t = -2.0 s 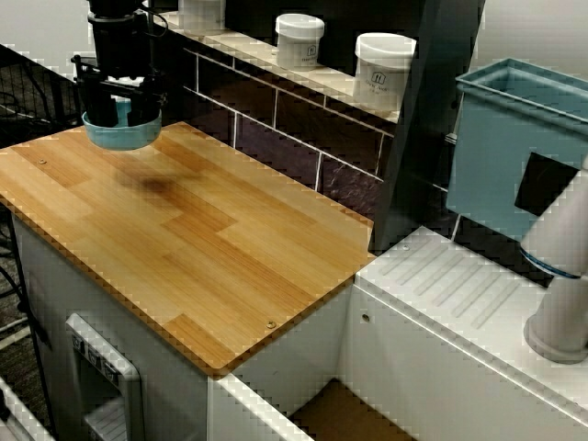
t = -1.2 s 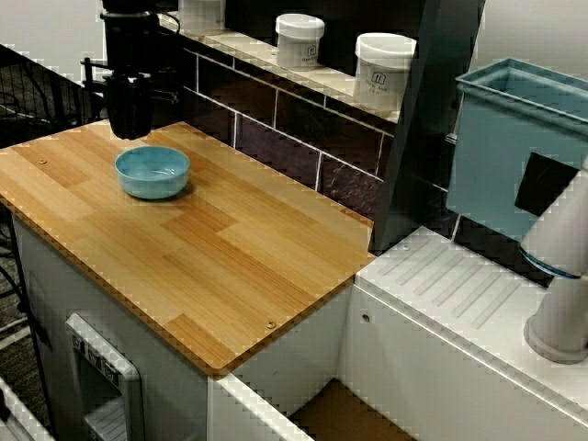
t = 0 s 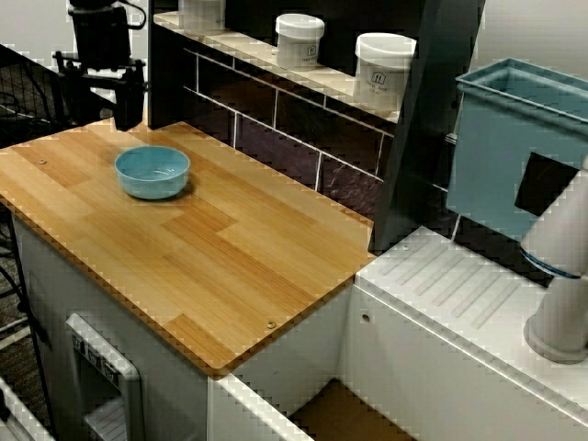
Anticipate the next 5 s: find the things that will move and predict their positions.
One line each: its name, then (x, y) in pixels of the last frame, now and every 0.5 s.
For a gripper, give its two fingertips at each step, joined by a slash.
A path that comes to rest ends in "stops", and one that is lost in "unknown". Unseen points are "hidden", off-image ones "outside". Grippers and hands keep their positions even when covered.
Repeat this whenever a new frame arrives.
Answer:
blue bowl: (153, 172) (153, 172) (153, 172) (151, 175) (158, 190) (191, 215) (212, 236) (209, 235) stops
black robot gripper: (83, 124)/(126, 129) (89, 147)/(129, 153) (99, 164)/(133, 168) (111, 180)/(126, 179) (121, 195)/(134, 194) (152, 218)/(164, 221) (171, 234)/(184, 239) (165, 228)/(183, 235) (153, 213)/(194, 224) (157, 204)/(198, 217) (167, 206)/(207, 220)

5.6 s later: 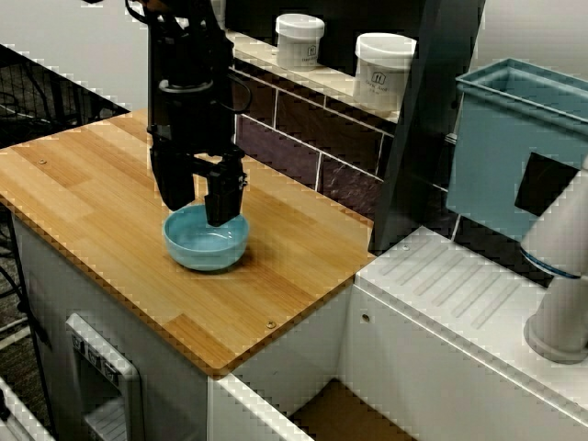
blue bowl: (206, 237) (206, 237) (206, 237) (198, 232) (186, 223) (164, 192) (132, 170) (109, 160) (87, 144) (94, 153) (98, 158)
black robot gripper: (179, 208)/(219, 224) (192, 223)/(233, 241) (204, 240)/(244, 260) (207, 243)/(236, 260) (205, 238)/(218, 245) (184, 204)/(198, 211) (152, 183)/(164, 189) (128, 172)/(140, 178) (107, 155)/(119, 161) (106, 157)/(131, 164) (103, 149)/(136, 156)

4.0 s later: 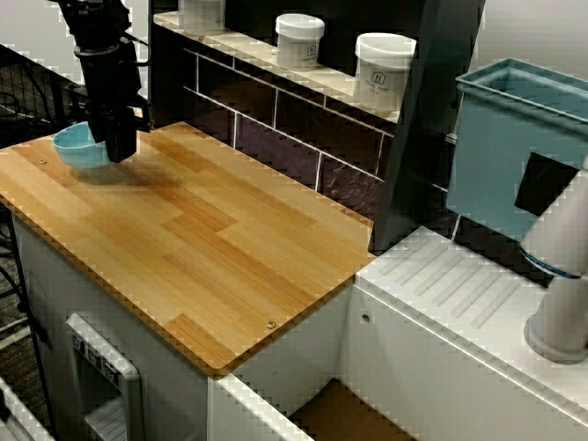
blue bowl: (87, 144) (94, 153) (98, 158) (98, 158) (98, 158) (98, 158) (98, 158) (103, 160) (132, 175) (168, 193) (196, 208)
black robot gripper: (107, 155)/(119, 161) (106, 157)/(131, 164) (103, 149)/(136, 156) (92, 127)/(128, 131) (74, 108)/(109, 113) (67, 119)/(97, 125) (65, 139)/(93, 149) (73, 155)/(107, 170) (100, 169)/(138, 184) (135, 185)/(176, 203) (161, 199)/(203, 217)

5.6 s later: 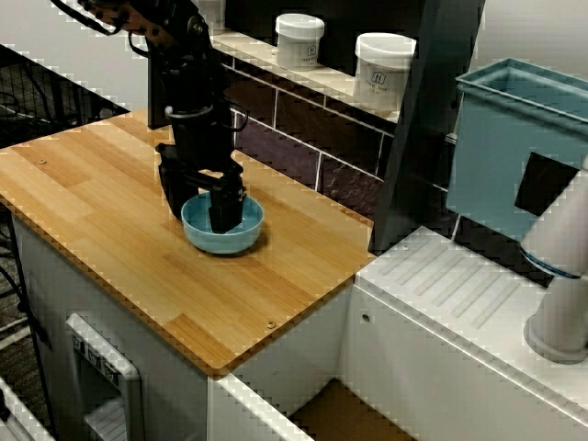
blue bowl: (222, 222) (233, 228) (236, 230) (236, 230) (236, 230) (237, 222) (232, 212) (225, 213) (222, 218) (222, 218) (217, 215)
black robot gripper: (184, 218)/(224, 232) (193, 216)/(232, 229) (197, 210)/(236, 223) (212, 204)/(251, 220) (244, 226)/(282, 245) (259, 243)/(297, 265) (254, 243)/(292, 265) (246, 225)/(284, 245) (242, 206)/(280, 225) (233, 218)/(271, 239) (217, 222)/(253, 243)

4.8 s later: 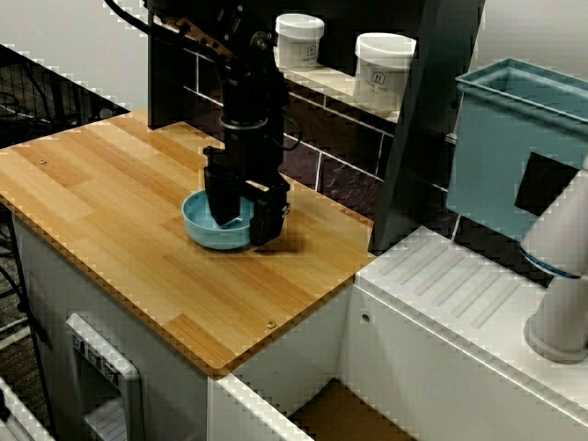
blue bowl: (222, 218) (198, 204) (169, 186) (142, 170) (117, 155) (103, 148) (103, 148) (103, 148) (103, 148) (103, 148) (110, 152)
black robot gripper: (225, 223)/(262, 244) (198, 210)/(233, 229) (167, 186)/(201, 203) (139, 168)/(172, 183) (111, 156)/(143, 167) (98, 144)/(132, 153) (100, 130)/(133, 135) (86, 113)/(117, 118) (72, 120)/(100, 130) (69, 124)/(96, 134) (78, 137)/(110, 149)

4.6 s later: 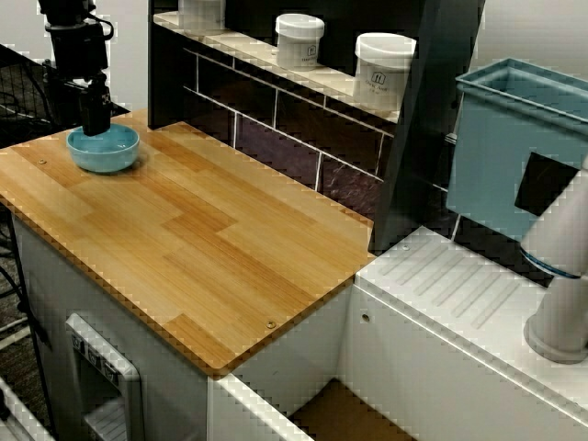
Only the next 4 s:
blue bowl: (103, 148) (112, 153) (139, 165) (187, 188) (214, 207) (231, 227) (240, 235) stops
black robot gripper: (68, 125)/(95, 135) (80, 140)/(114, 152) (106, 164)/(144, 173) (147, 196)/(187, 199) (168, 214)/(210, 220) (182, 228)/(225, 243) (189, 231)/(229, 248) (180, 221)/(218, 238) (165, 199)/(202, 215)

